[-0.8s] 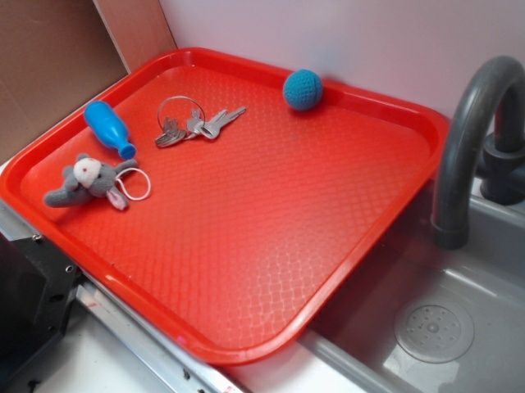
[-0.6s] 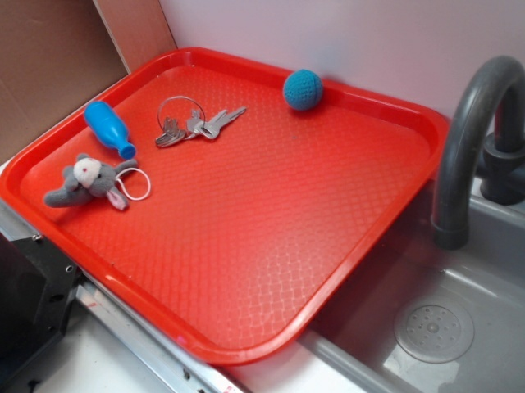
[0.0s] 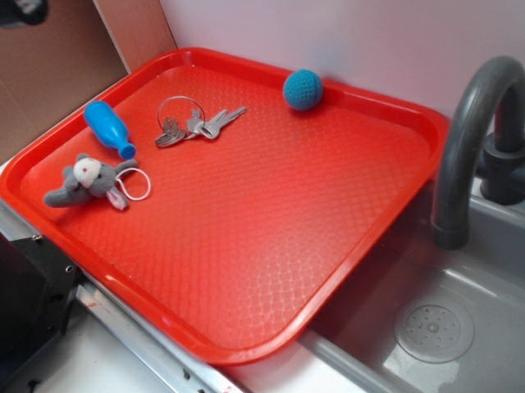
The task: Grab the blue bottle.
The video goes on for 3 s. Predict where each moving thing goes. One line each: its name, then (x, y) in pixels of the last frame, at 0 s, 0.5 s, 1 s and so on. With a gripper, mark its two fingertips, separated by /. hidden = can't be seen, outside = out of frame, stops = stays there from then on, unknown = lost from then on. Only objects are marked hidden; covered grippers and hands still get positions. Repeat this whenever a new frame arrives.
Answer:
blue bottle: (108, 128) (108, 128) (108, 128) (108, 128) (108, 132) (103, 136) (89, 96)
gray plush bunny: (90, 183) (90, 183) (90, 183) (90, 183) (90, 183) (86, 188) (84, 192)
robot's right gripper: outside/(36, 20) (34, 73)/(97, 51) (63, 104)/(119, 86) (83, 129)/(134, 112) (93, 148)/(142, 128) (101, 145)/(140, 130) (84, 104)/(129, 96)

